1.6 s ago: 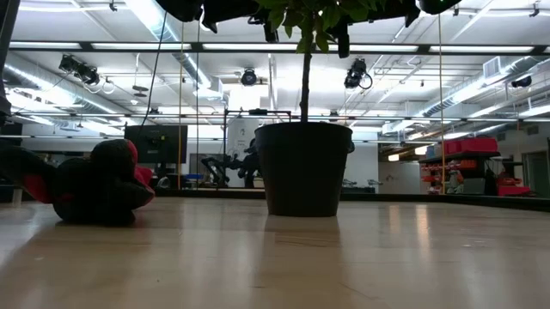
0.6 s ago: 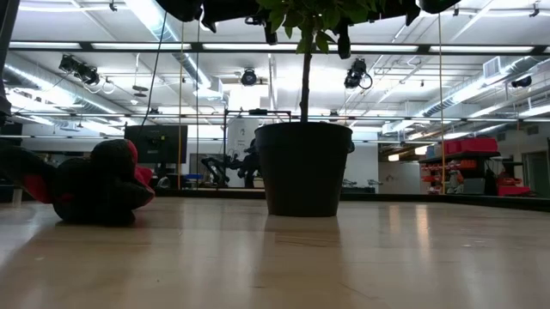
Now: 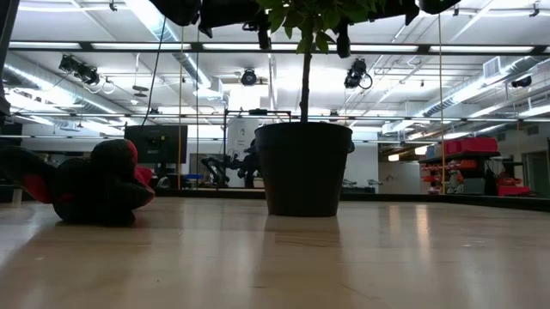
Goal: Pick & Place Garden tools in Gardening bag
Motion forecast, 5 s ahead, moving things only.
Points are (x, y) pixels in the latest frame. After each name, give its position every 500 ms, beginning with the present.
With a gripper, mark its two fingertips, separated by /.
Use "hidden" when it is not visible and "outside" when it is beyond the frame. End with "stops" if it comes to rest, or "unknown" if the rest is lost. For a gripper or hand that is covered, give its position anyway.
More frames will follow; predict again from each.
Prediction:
dark pruning shears: (316, 27) (320, 36) (324, 44) (325, 54) (324, 57) (326, 57) (322, 66) (309, 88) (306, 82) (302, 76) (302, 76)
robot's left gripper: (302, 3)/outside (289, 13)/(288, 2) (283, 14)/(283, 13) (271, 27)/(271, 27) (257, 34)/(257, 34) (261, 24)/(261, 24) (264, 13)/(264, 13) outside stops
robot's right gripper: (303, 21)/(303, 16) (309, 25)/(309, 21) (317, 35)/(318, 32) (317, 38)/(318, 37) (316, 37)/(318, 37) (320, 25)/(322, 27) (321, 44)/(322, 45) (304, 75)/(304, 76) (292, 88)/(291, 88) (292, 58)/(293, 59) (293, 60)/(293, 61)

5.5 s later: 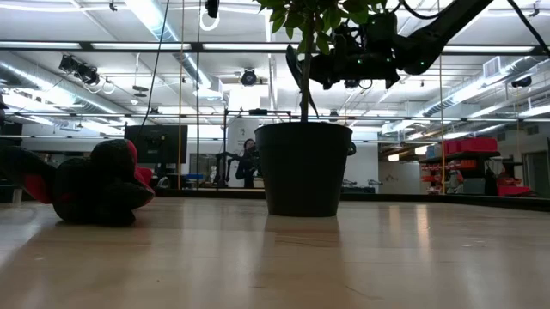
dark pruning shears: (302, 81) (296, 94) hidden hidden hidden hidden hidden hidden hidden hidden hidden
robot's left gripper: outside outside outside outside outside outside outside (234, 4)/(234, 4) (214, 7)/(214, 7) stops
robot's right gripper: (293, 66)/(293, 67) (287, 83)/(288, 84) (287, 84)/(287, 86) (287, 82)/(287, 89) (296, 55)/(298, 62) (318, 32)/(321, 41) (331, 17)/(335, 31) (336, 22)/(339, 36) outside/(365, 11) outside outside

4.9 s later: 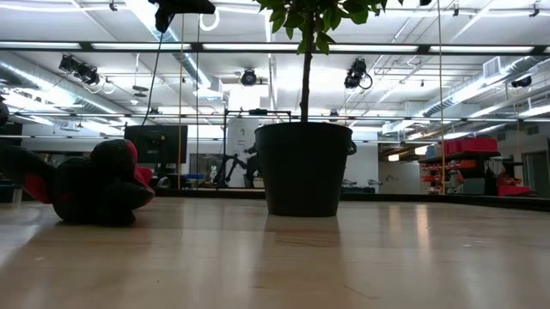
robot's left gripper: (214, 11)/(214, 11) (213, 3)/(213, 3) outside outside outside outside (167, 20)/(167, 20) (141, 43)/(141, 42) (102, 97)/(66, 81) (123, 118)/(36, 95) (119, 148)/(30, 143)

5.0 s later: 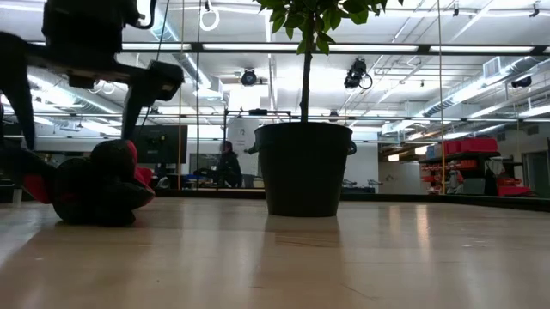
black and red gardening glove: (82, 182) (84, 184) (85, 187) (91, 188) (99, 176) (98, 157) (82, 114) (87, 73) (109, 52) (126, 47) (163, 56)
robot's left gripper: (119, 148)/(30, 143) (132, 162)/(47, 166) (135, 185)/(52, 192) (138, 191)/(73, 199) (145, 164)/(113, 167) (124, 153)/(122, 153) (106, 112)/(103, 111) (118, 84)/(116, 83) (129, 56)/(127, 55) (137, 41)/(135, 40) (169, 53)/(168, 52)

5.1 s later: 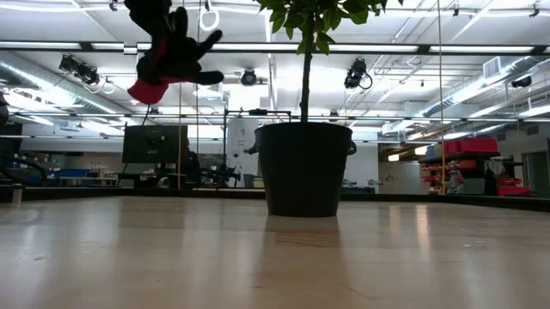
black and red gardening glove: (172, 58) (207, 54) (225, 26) (241, 9) (255, 1) hidden hidden hidden hidden hidden hidden
robot's left gripper: (175, 53)/(174, 53) (208, 49)/(208, 49) (227, 20)/(227, 20) outside outside outside outside outside outside outside outside

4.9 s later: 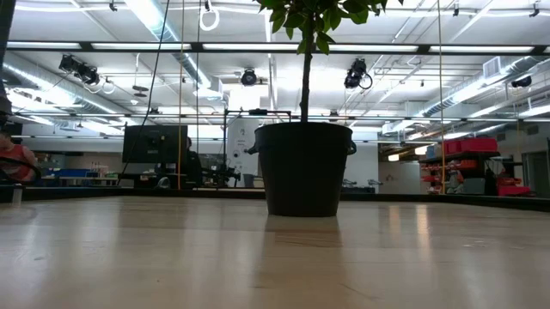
black and red gardening glove: hidden hidden hidden hidden hidden hidden hidden hidden hidden (330, 37) (322, 63)
robot's right gripper: outside outside outside outside outside outside outside outside outside (332, 31)/(333, 33) (323, 67)/(323, 69)

